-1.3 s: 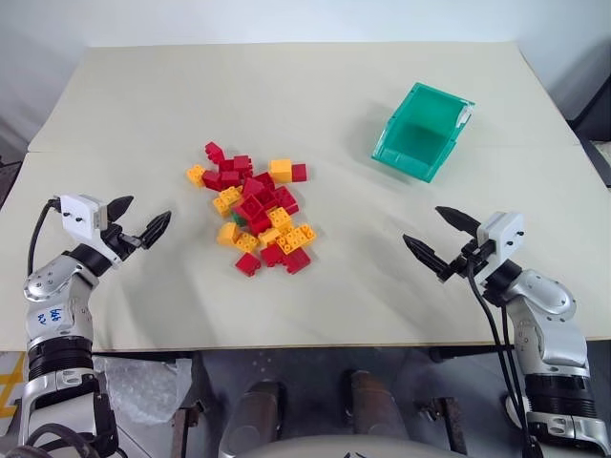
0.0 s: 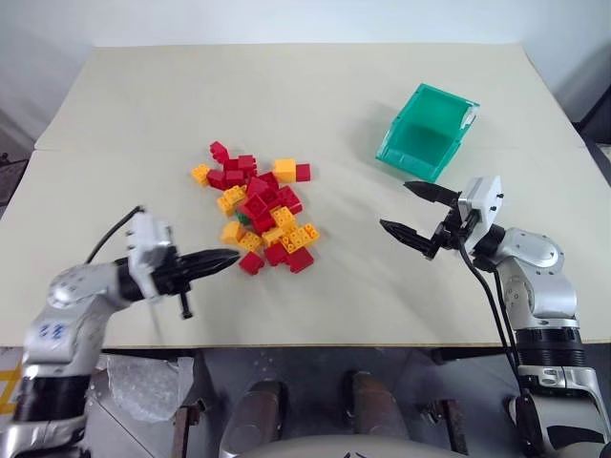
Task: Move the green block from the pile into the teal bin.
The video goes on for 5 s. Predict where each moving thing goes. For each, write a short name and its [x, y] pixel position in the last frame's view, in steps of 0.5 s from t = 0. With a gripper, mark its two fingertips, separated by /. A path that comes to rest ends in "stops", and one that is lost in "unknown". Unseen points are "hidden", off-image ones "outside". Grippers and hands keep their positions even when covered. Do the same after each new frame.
green block: [243, 216] [228, 194] [217, 178] [217, 179] [218, 179] [224, 178] [234, 176] [243, 177] [257, 181] [297, 191] [336, 200]
pile of red and yellow blocks: [260, 207] [254, 205] [250, 203] [247, 202] [249, 202] [255, 201] [263, 200] stops
left gripper: [236, 251]/[240, 255] [236, 204]/[240, 207] [231, 200]/[235, 203] [217, 212]/[225, 216] [180, 200]/[204, 205] [185, 201]/[225, 205] [203, 185]/[240, 190] [221, 182]/[256, 189] [242, 185]/[274, 196] [283, 191]/[305, 205] [325, 196]/[335, 214]
right gripper: [404, 183]/[379, 220] [393, 192]/[371, 230] [390, 191]/[368, 229] [389, 188]/[369, 226] [387, 186]/[369, 225] [387, 186]/[369, 225] [389, 186]/[371, 224] [391, 185]/[372, 224] [395, 186]/[375, 224] [406, 186]/[385, 225] [417, 187]/[395, 225]

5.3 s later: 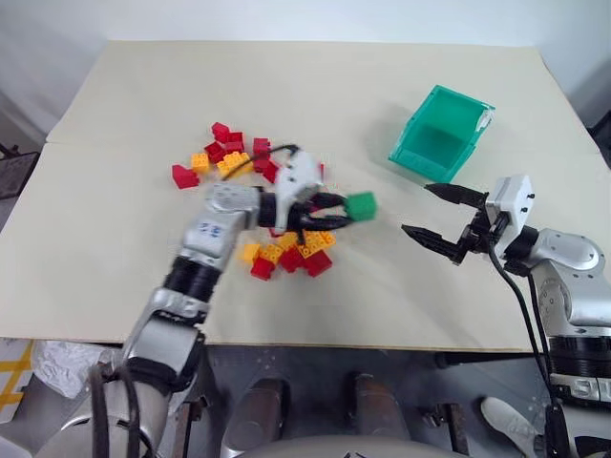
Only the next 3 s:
green block: [360, 206] [366, 239] [363, 239] [363, 239] [366, 226] [398, 149] [415, 113]
pile of red and yellow blocks: [264, 199] [259, 200] [257, 201] [257, 201] [253, 202] [251, 202] [241, 206]
left gripper: [349, 199]/[353, 219] [356, 212]/[362, 247] [300, 197]/[309, 239] [248, 212]/[259, 258] [230, 218]/[242, 265] [241, 170]/[264, 208] [252, 142]/[281, 172]
right gripper: [424, 187]/[401, 225] [447, 199]/[419, 238] [453, 214]/[431, 254] [411, 220]/[394, 256] [372, 213]/[357, 238] [402, 142]/[390, 158] [421, 106]/[405, 123]

